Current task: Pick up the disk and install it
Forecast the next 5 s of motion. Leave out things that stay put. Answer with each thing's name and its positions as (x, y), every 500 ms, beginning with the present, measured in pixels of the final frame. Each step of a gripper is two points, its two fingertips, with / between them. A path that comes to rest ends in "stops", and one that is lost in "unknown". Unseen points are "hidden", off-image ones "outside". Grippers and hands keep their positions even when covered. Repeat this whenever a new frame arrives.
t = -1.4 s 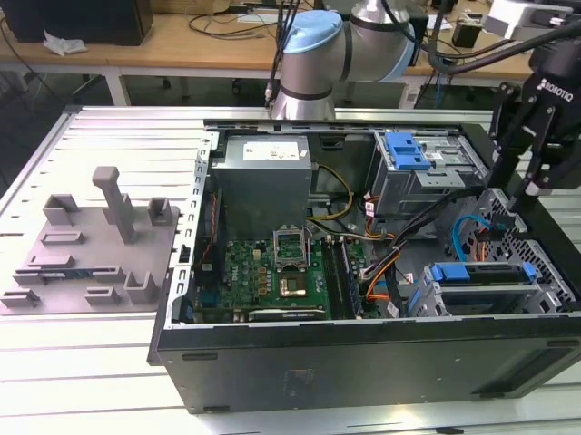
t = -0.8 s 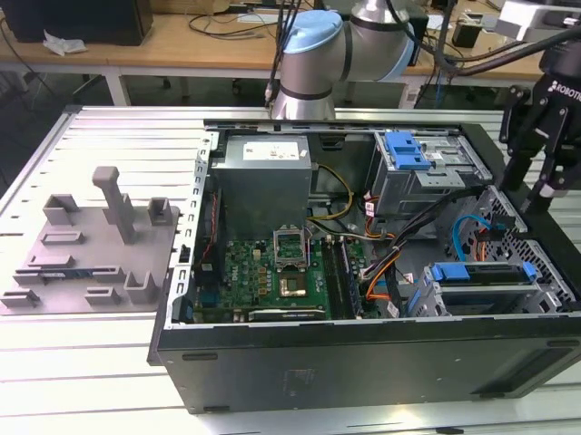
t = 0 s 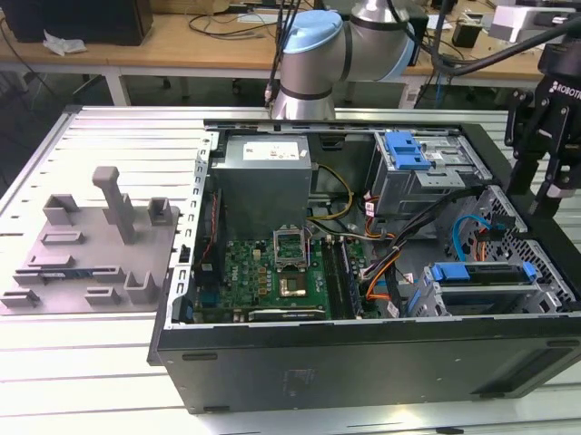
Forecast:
gripper: (518, 188)/(542, 208) (515, 190)/(534, 209) (514, 190)/(531, 209) (509, 186)/(526, 203) (508, 183)/(521, 195) (507, 189)/(517, 198) (510, 198)/(519, 208) (505, 203)/(514, 213) (503, 205)/(510, 215) stops

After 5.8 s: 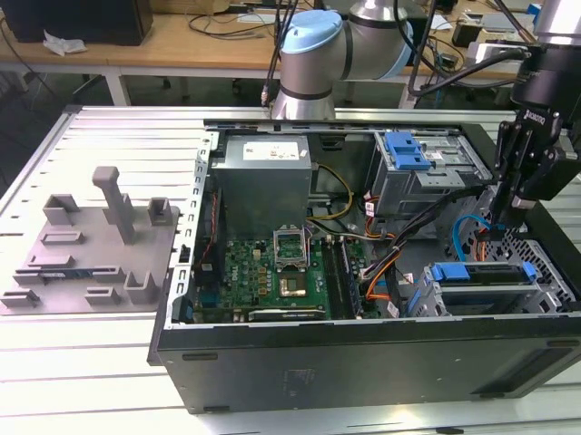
black SATA power connector: (503, 221) (503, 222) (503, 222) (503, 222) (503, 228) (504, 235) (504, 239) (504, 242) (502, 244) stops
gripper: (504, 210)/(512, 219) (505, 212)/(511, 218) (506, 214)/(509, 216) (508, 214)/(510, 216) (512, 218)/(514, 221) (511, 223)/(513, 226) (512, 231)/(514, 234) (511, 233)/(514, 237) stops

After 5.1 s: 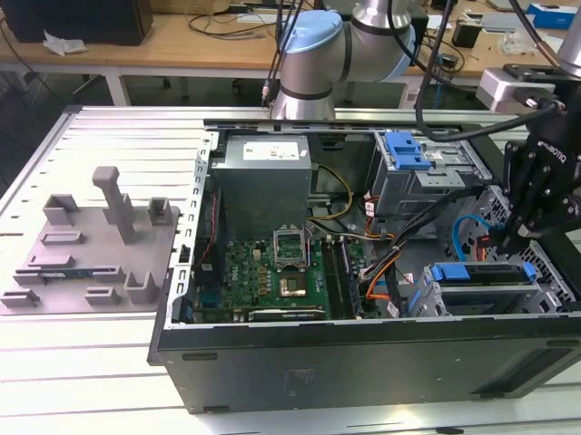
black SATA power connector: (504, 247) (504, 250) (505, 252) (505, 254) (506, 255) (506, 255) (506, 256) (506, 258) (505, 259) stops
gripper: (513, 237)/(516, 241) (511, 241)/(514, 245) (511, 242)/(514, 246) (510, 244)/(513, 248) (511, 244)/(514, 248) (511, 244)/(514, 249) (511, 245)/(514, 250) (511, 247)/(514, 251) stops

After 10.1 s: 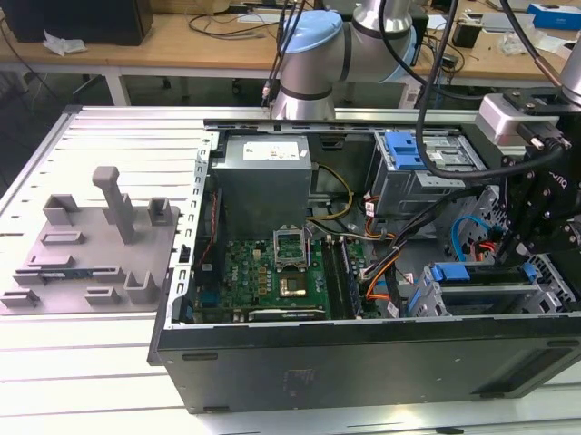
gripper: (510, 251)/(513, 255) (510, 252)/(513, 256) (509, 253)/(512, 257) (508, 254)/(511, 259) (507, 255)/(510, 260) (506, 257)/(509, 261) (506, 252)/(512, 262) (512, 244)/(519, 254) (523, 228)/(530, 238) stops

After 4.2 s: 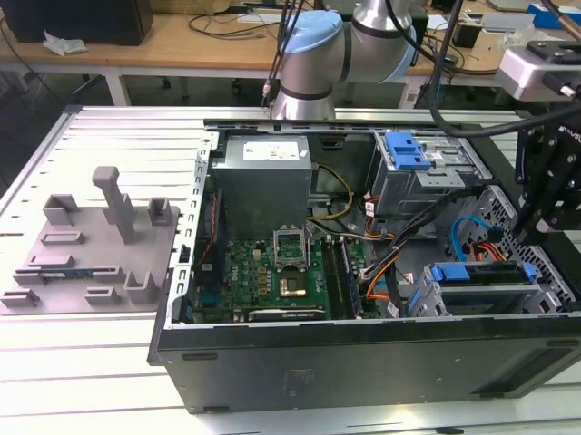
gripper: (525, 226)/(532, 236) (526, 224)/(533, 234) (526, 224)/(533, 234) (526, 224)/(533, 234) (525, 222)/(532, 232) (521, 218)/(528, 226) (522, 213)/(526, 217) (522, 213)/(525, 216) (518, 209)/(530, 221) (517, 211)/(529, 222) (505, 212)/(516, 224)

